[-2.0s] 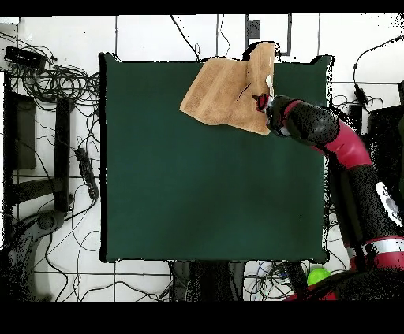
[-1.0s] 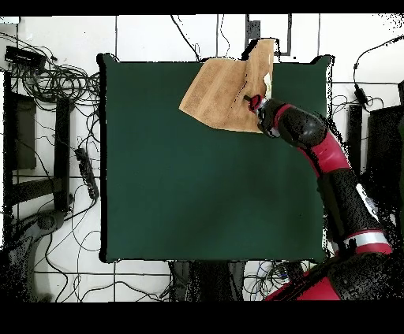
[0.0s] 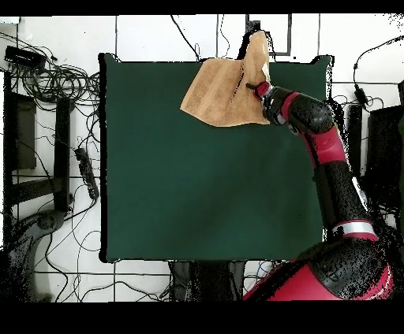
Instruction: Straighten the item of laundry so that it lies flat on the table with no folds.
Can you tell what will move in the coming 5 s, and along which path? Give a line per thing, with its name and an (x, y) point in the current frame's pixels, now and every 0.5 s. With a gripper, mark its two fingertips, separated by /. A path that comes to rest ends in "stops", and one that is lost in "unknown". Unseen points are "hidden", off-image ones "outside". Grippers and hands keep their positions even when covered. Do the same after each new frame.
tan towel: (230, 88) (230, 87) (231, 87) (233, 86) (235, 86) (242, 84) (247, 83) (251, 82) stops
gripper: (249, 84)/(256, 91) (250, 81)/(256, 88) (250, 82)/(257, 89) (252, 82)/(260, 87) (256, 78)/(264, 84) (262, 75)/(271, 79) (269, 70)/(279, 73) (275, 63)/(285, 65) (279, 58)/(286, 59) (281, 55)/(281, 55) (282, 53)/(282, 53)

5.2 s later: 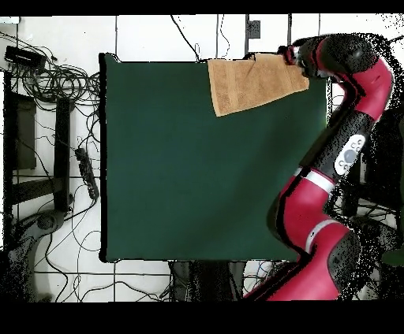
gripper: (286, 51)/(286, 51) (338, 38)/(338, 38) (372, 36)/(372, 36) (341, 55)/(341, 55) (321, 62)/(321, 62) (304, 68)/(304, 68) (282, 76)/(282, 76) (252, 85)/(252, 85) (236, 94)/(236, 94) (222, 103)/(222, 103) (232, 101)/(232, 101)

